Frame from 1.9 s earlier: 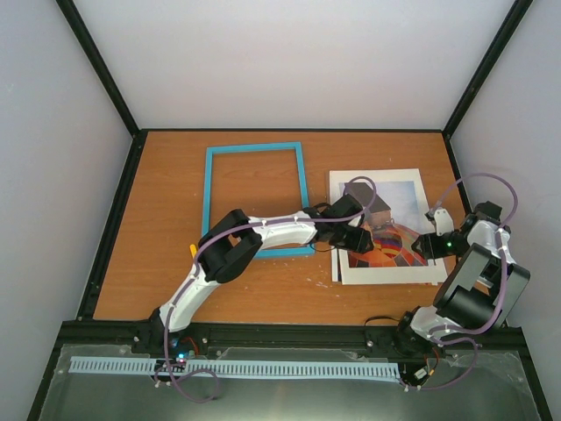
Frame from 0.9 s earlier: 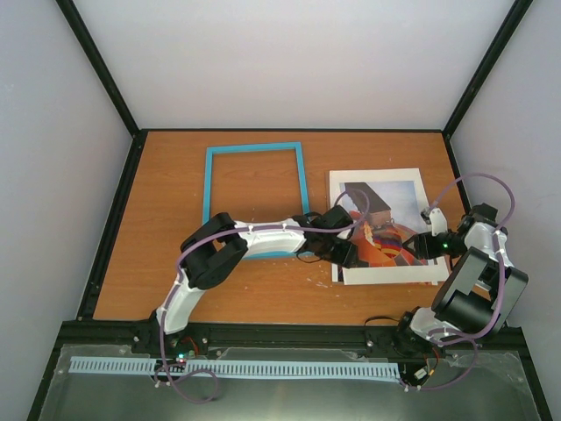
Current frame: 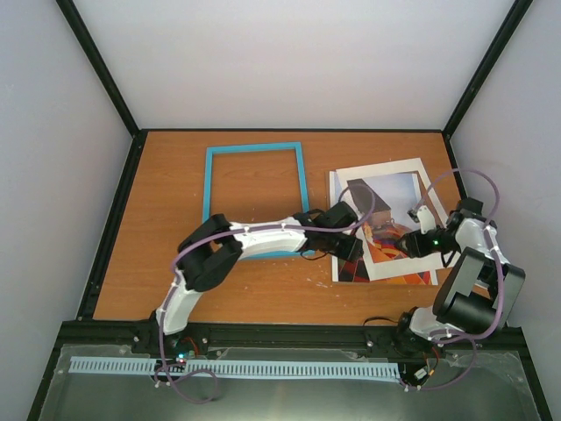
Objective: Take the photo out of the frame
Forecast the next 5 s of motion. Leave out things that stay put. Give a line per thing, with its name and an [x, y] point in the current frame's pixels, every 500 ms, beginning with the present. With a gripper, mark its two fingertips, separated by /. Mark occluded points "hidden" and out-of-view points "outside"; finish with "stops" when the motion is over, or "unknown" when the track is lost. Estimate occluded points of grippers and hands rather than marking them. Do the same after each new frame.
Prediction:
robot's left gripper: [346, 248]/[362, 255] [324, 250]/[340, 255] [327, 231]/[343, 234] [326, 267]/[341, 270] [329, 277]/[343, 280] [333, 276]/[347, 279] [336, 277]/[349, 280] [334, 277]/[348, 279] [336, 278]/[349, 281] [341, 278]/[354, 280] [330, 247]/[345, 250]
robot's right gripper: [395, 246]/[408, 241] [384, 249]/[395, 243] [383, 246]/[392, 241] [382, 247]/[391, 241] [383, 250]/[393, 243] [383, 249]/[394, 242] [383, 249]/[394, 242] [383, 250]/[394, 242] [383, 250]/[394, 242] [383, 250]/[394, 242] [373, 251]/[388, 230]

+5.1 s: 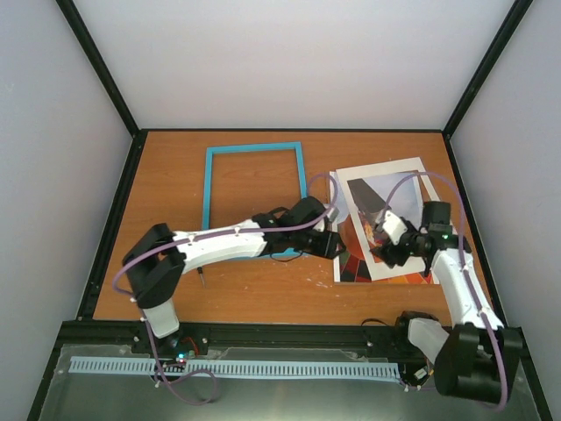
robot's left gripper: [329, 246]/[344, 250] [297, 262]/[311, 263] [297, 261]/[311, 262] [298, 261]/[312, 262] [299, 262]/[312, 263] [300, 261]/[313, 262] [299, 263]/[313, 264] [300, 263]/[314, 264] [307, 260]/[321, 260] [323, 253]/[338, 252] [328, 258]/[342, 257]
robot's right gripper: [372, 251]/[387, 230] [348, 286]/[352, 261] [342, 283]/[346, 261] [337, 277]/[341, 258] [338, 273]/[344, 254] [338, 279]/[343, 259] [339, 278]/[344, 258] [340, 272]/[345, 253] [345, 255]/[353, 237] [370, 243]/[383, 229] [374, 252]/[387, 239]

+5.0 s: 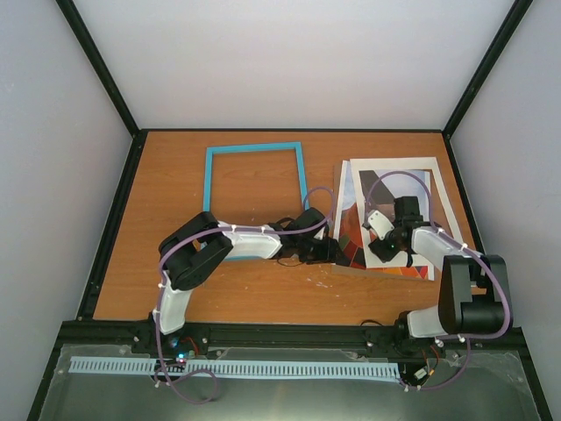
hot-air balloon photo: [384, 218] [384, 218] [384, 218] [384, 218] [385, 218] [377, 217] [352, 209] [315, 168] [340, 134] [371, 118] [352, 175]
white mat board: [405, 211] [405, 211] [405, 211] [405, 211] [405, 211] [402, 212] [395, 214] stops
robot's left gripper: [329, 259]/[343, 258] [331, 259]/[345, 258] [333, 256]/[345, 255] [337, 251]/[350, 249] [345, 234]/[355, 232] [349, 220]/[350, 220] [323, 209]/[323, 209] [282, 182]/[282, 182] [348, 120]/[348, 120] [350, 116]/[350, 116] [314, 197]/[314, 197]
robot's right gripper: [373, 251]/[386, 238] [372, 250]/[385, 237] [371, 250]/[384, 237] [371, 250]/[384, 237] [371, 250]/[384, 237] [372, 251]/[386, 237] [375, 211]/[398, 197] [370, 213]/[394, 204] [364, 214]/[385, 197] [354, 243]/[366, 215] [354, 243]/[365, 215]

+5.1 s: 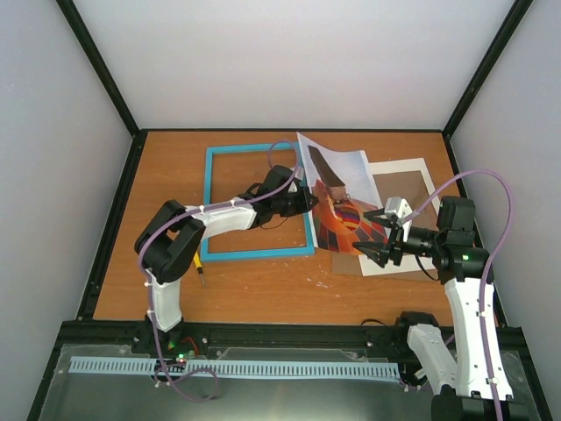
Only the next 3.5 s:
hot-air balloon photo: [345, 196] [362, 210] [371, 213] stops
robot's left gripper: [316, 201]/[317, 201] [331, 211]/[331, 211] [338, 217]/[340, 216] [328, 218]/[339, 215] [310, 208]/[324, 207] [221, 158]/[252, 157] [189, 171]/[223, 166] [184, 167]/[219, 160]
robot's right gripper: [354, 242]/[365, 215] [355, 237]/[368, 211] [355, 236]/[369, 210] [356, 234]/[369, 209] [357, 229]/[373, 206] [375, 180]/[407, 169] [375, 181]/[407, 177] [379, 178]/[412, 173]

